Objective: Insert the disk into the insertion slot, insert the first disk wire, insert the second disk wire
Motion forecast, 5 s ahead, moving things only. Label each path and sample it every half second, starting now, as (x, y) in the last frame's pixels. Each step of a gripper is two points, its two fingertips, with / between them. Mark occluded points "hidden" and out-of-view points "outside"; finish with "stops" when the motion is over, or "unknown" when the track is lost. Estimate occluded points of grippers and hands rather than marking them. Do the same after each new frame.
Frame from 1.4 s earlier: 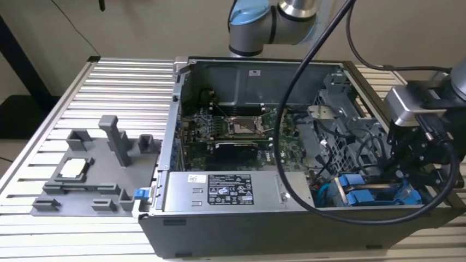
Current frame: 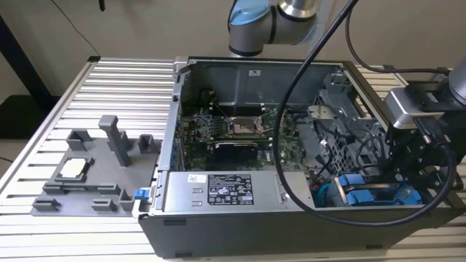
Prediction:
gripper: (384, 168)/(389, 178) (388, 164)/(393, 173) (396, 156)/(401, 166) (404, 147)/(409, 157) (409, 141)/(415, 151) (410, 141)/(416, 151) (408, 138)/(414, 148) (404, 134)/(410, 143) (399, 130)/(405, 139) (393, 128)/(398, 137) (384, 128)/(389, 137)

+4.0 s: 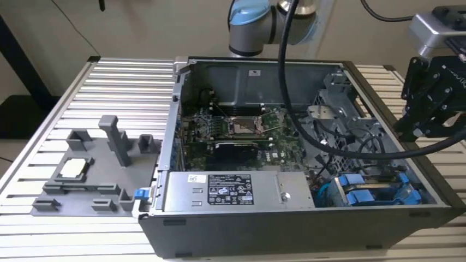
gripper: (399, 130)/(405, 139) (393, 128)/(398, 137) (384, 128)/(389, 137) (375, 128)/(379, 137) (366, 127)/(371, 136) (359, 126)/(363, 134) (356, 126)/(361, 134) (353, 128)/(358, 136) (350, 128)/(355, 136) (344, 128)/(348, 136) (341, 128)/(345, 136)

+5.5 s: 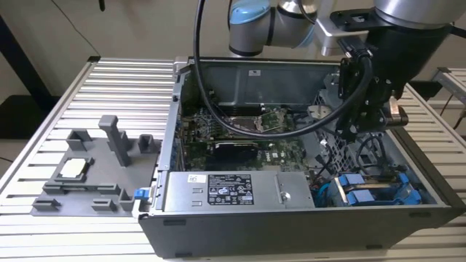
gripper: (344, 128)/(348, 136) (347, 129)/(352, 137) (347, 131)/(352, 139) (345, 130)/(351, 138) (345, 128)/(353, 140) (344, 127)/(356, 143) (344, 129)/(355, 145) stops

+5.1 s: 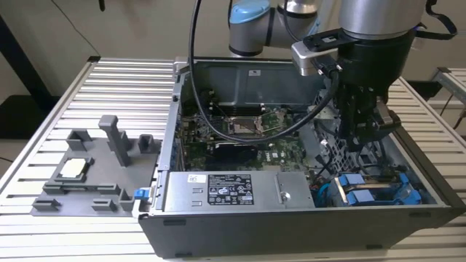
black disk wire: (327, 162) (327, 162) (328, 161) (330, 161) (332, 161) (334, 161) (338, 162) (341, 163) (344, 164) (347, 166) (347, 167)
gripper: (345, 136)/(354, 148) (346, 138)/(351, 146) (346, 139)/(351, 147) (347, 141)/(350, 145) (348, 142)/(349, 145) (354, 144)/(355, 146) (361, 147)/(363, 150) (367, 153)/(369, 156) (372, 160)/(374, 163) (376, 166)/(378, 169) (377, 168)/(379, 171)

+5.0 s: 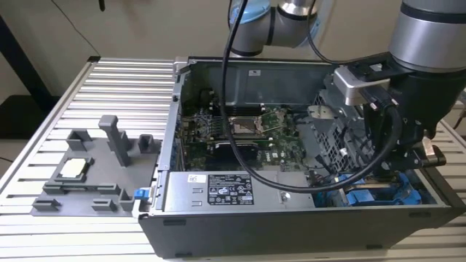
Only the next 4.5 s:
gripper: (377, 168)/(379, 171) (374, 164)/(376, 167) (370, 157)/(371, 160) (368, 156)/(370, 160) (370, 157)/(372, 160) (373, 158)/(375, 161) (376, 162)/(378, 165) (376, 164)/(378, 168) stops

